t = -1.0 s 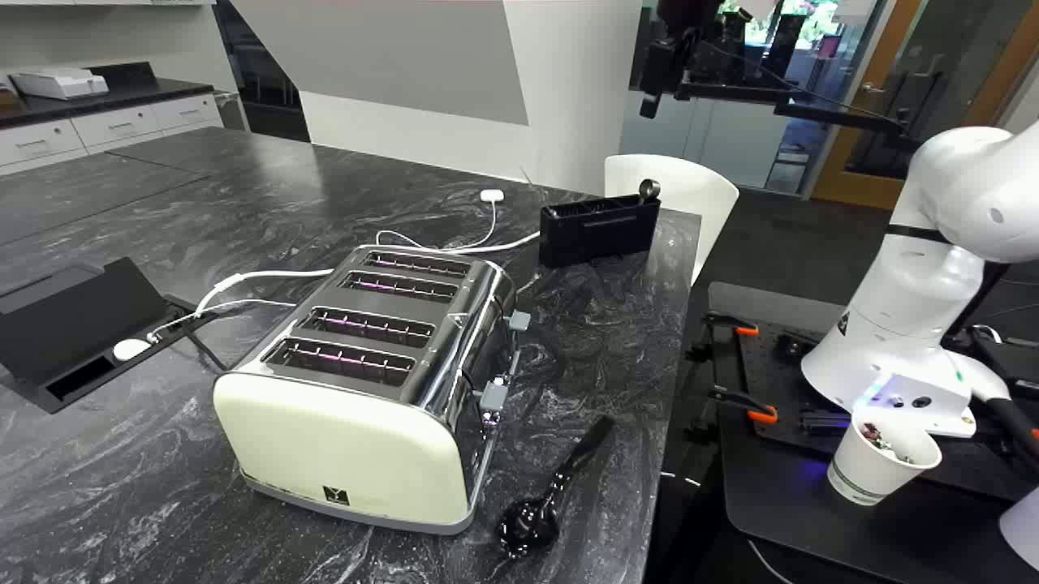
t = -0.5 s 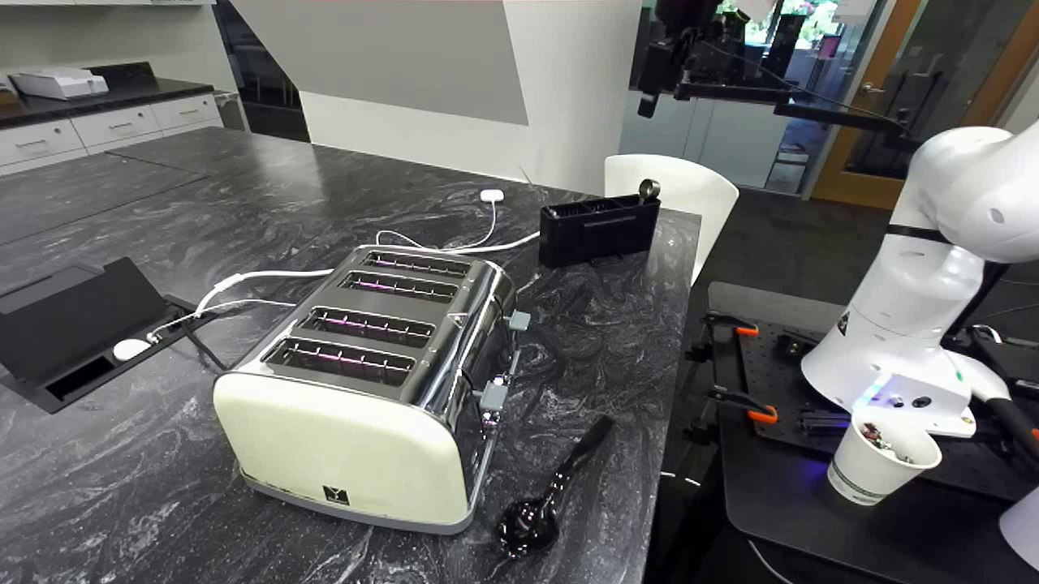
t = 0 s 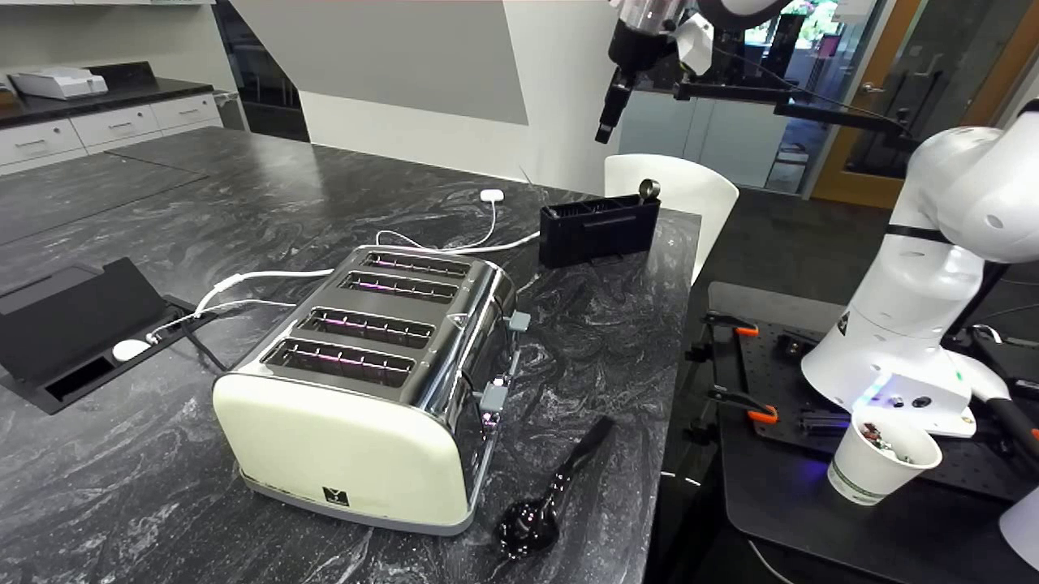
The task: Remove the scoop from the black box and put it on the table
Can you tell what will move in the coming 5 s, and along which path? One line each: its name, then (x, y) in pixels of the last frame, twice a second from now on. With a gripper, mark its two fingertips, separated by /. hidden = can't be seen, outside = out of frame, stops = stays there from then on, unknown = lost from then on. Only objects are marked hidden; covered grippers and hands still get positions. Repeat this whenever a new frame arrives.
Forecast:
gripper: (608, 114)/(600, 140) (581, 174)/(590, 197) (581, 176)/(590, 199) (577, 183)/(590, 199) (564, 193)/(580, 209) (564, 204)/(578, 214) (563, 201)/(574, 208) (562, 204)/(573, 211) (559, 211)/(567, 217) stops

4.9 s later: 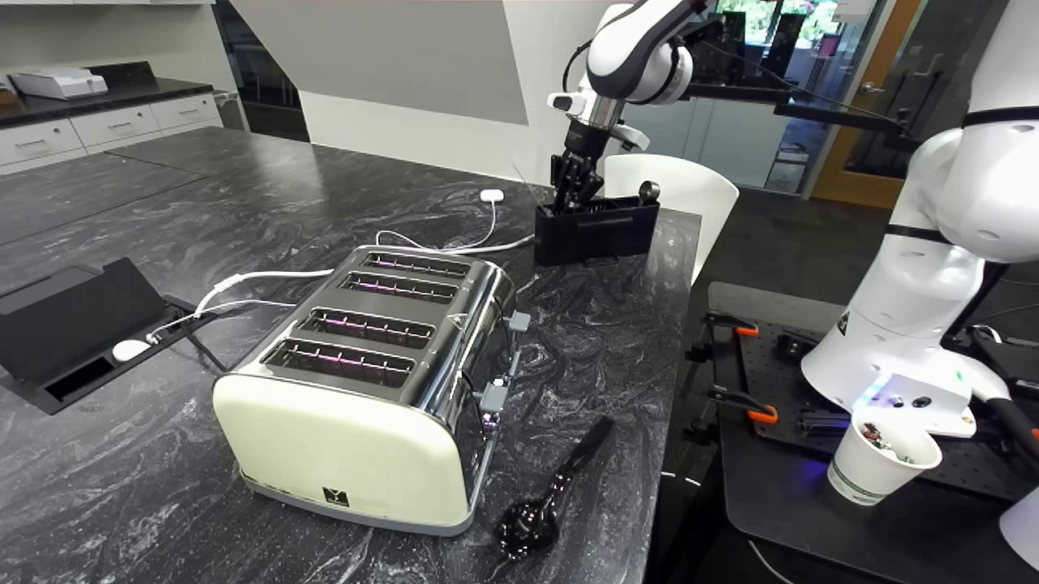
clear plastic scoop: (539, 204) (539, 206) (541, 202) (549, 174) (578, 131) (609, 138) (621, 192) (603, 236) (586, 279) (576, 302) (576, 302)
gripper: (557, 210)/(567, 217) (554, 217)/(563, 224) (553, 218)/(559, 223) (559, 194)/(565, 199) (579, 142)/(585, 148) (620, 137)/(629, 142) (631, 213)/(639, 219) (609, 264)/(615, 269) (581, 290)/(585, 295) (566, 297)/(572, 303) (561, 259)/(576, 276)

